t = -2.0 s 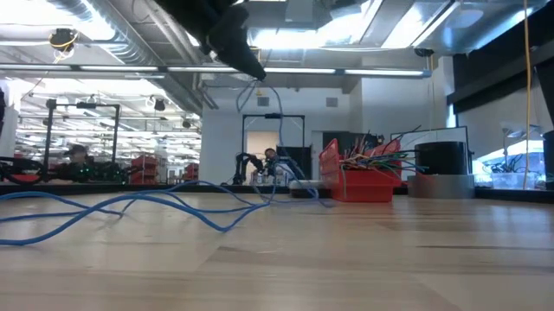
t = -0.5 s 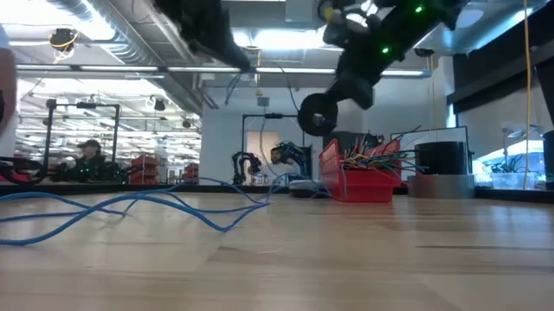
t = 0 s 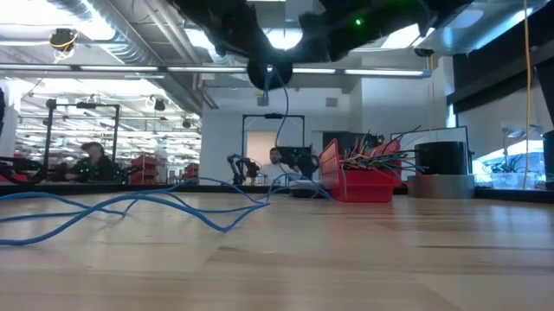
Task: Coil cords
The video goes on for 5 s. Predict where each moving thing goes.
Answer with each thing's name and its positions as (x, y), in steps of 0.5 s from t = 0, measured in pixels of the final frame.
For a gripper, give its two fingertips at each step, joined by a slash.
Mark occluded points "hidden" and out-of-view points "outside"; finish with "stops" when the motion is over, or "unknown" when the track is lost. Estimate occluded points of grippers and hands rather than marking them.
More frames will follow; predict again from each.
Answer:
black spool: (269, 69) (269, 35) (288, 0) hidden hidden hidden hidden hidden hidden hidden hidden
robot's left gripper: (280, 63)/(280, 63) (283, 87)/(283, 87) (284, 88)/(284, 88) (281, 91)/(281, 91) (281, 139)/(281, 139) (278, 133)/(279, 133) (304, 99)/(308, 98) (312, 91)/(316, 89) (283, 134)/(283, 134) (284, 139)/(284, 140) (271, 78)/(272, 78)
robot's right gripper: (282, 60)/(282, 60) (278, 26)/(278, 26) outside outside outside outside outside outside outside outside outside

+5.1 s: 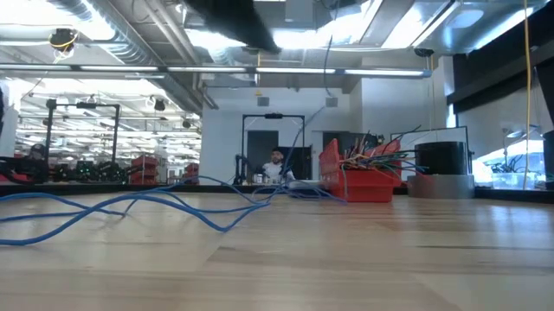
black spool: hidden hidden hidden hidden (308, 9) (304, 67) (284, 83) (276, 79) (269, 52) (271, 31) hidden
robot's left gripper: (279, 55)/(280, 54) (307, 48)/(309, 44) (314, 59)/(316, 57) (289, 80)/(289, 80) (236, 66)/(236, 66) (247, 49)/(247, 49) (263, 39)/(263, 38) (289, 49)/(289, 49) (294, 58)/(295, 58) (297, 61)/(298, 61) (293, 90)/(293, 90)
robot's right gripper: outside outside outside outside outside (312, 58)/(312, 57) (295, 74)/(295, 74) (290, 74)/(290, 74) (276, 47)/(276, 47) outside outside

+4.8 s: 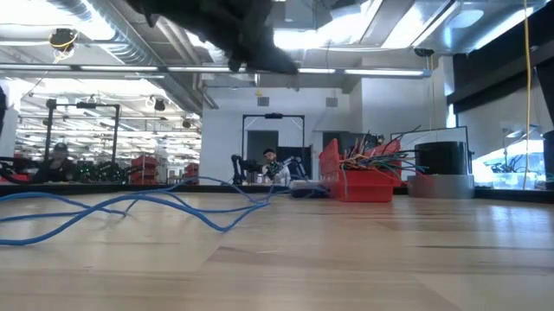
blue cable: (189, 206) (189, 206) (189, 206) (189, 206) (188, 206) (181, 200) (175, 196) stops
black spool: hidden hidden hidden hidden hidden hidden hidden hidden (319, 122) (305, 124) (290, 99)
robot's left gripper: (296, 77)/(297, 77) (295, 86)/(297, 86) (314, 81)/(320, 79) (312, 83)/(317, 81) (316, 99)/(317, 99) (276, 132)/(276, 132) (234, 107)/(234, 107) (211, 86)/(211, 86) (227, 49)/(227, 49) (245, 18)/(245, 18) (274, 38)/(274, 38)
robot's right gripper: outside outside outside outside outside outside (341, 11)/(341, 11) (340, 40)/(340, 40) (334, 94)/(334, 94) (312, 109)/(313, 109) (297, 92)/(297, 92)

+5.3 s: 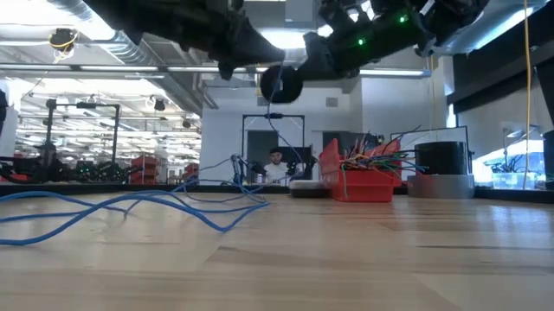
black spool: (281, 85) (288, 43) (294, 22) (302, 56) (310, 113) (289, 107) (277, 70) hidden hidden hidden (317, 0)
robot's left gripper: (283, 59)/(283, 59) (278, 98)/(278, 97) (265, 113)/(266, 113) (250, 122)/(250, 122) (257, 97)/(257, 97) (288, 73)/(288, 73) (297, 86)/(297, 86) (297, 83)/(297, 83) (293, 101)/(293, 101) (288, 110)/(288, 110) (273, 97)/(275, 92)
robot's right gripper: (294, 77)/(295, 77) (302, 36)/(303, 36) (303, 4)/(303, 5) (314, 53)/(314, 53) (320, 110)/(320, 110) (298, 98)/(299, 98) (287, 61)/(287, 61) (290, 14)/(290, 14) outside outside outside

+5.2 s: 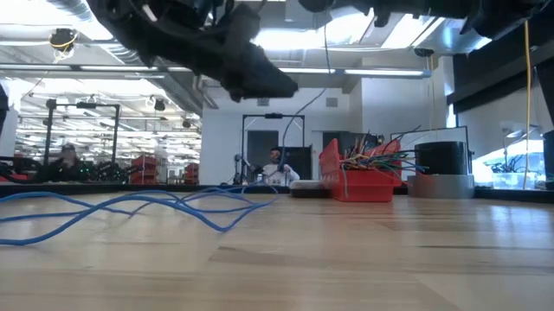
blue cable: (170, 194) (170, 194) (170, 194) (163, 194) (156, 194) (149, 194) (149, 194) (151, 194) (154, 193) (157, 193) (160, 193)
black spool: (317, 0) (316, 0) (315, 0) (310, 28) (304, 56) (299, 84) (280, 92) (279, 57) (283, 19) (287, 12) (290, 5)
robot's left gripper: (292, 94)/(295, 90) (316, 113)/(320, 110) (315, 115)/(317, 114) (298, 136)/(298, 136) (232, 114)/(232, 114) (235, 84)/(235, 84) (265, 70)/(265, 70) (290, 98)/(290, 98) (292, 98)/(292, 97) (291, 99)/(291, 99) (293, 95)/(293, 95)
robot's right gripper: outside outside outside outside (321, 15)/(321, 15) (309, 76)/(309, 76) (290, 86)/(290, 86) (283, 59)/(283, 59) (301, 4)/(301, 4) outside outside

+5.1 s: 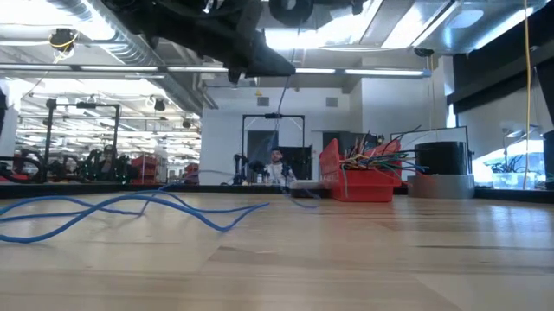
blue cable: (160, 193) (160, 193) (160, 193) (157, 193) (145, 194) (137, 195) (145, 195) (151, 196) stops
robot's left gripper: (292, 88)/(292, 88) (286, 95)/(287, 94) (252, 114)/(252, 114) (261, 130)/(260, 131) (228, 158)/(228, 158) (178, 203)/(177, 203) (206, 128)/(203, 127) (288, 33)/(290, 30) (334, 56)/(339, 54) (347, 76)/(351, 77) (305, 78)/(305, 78)
robot's right gripper: outside (305, 2)/(305, 2) outside outside outside outside outside outside outside outside outside

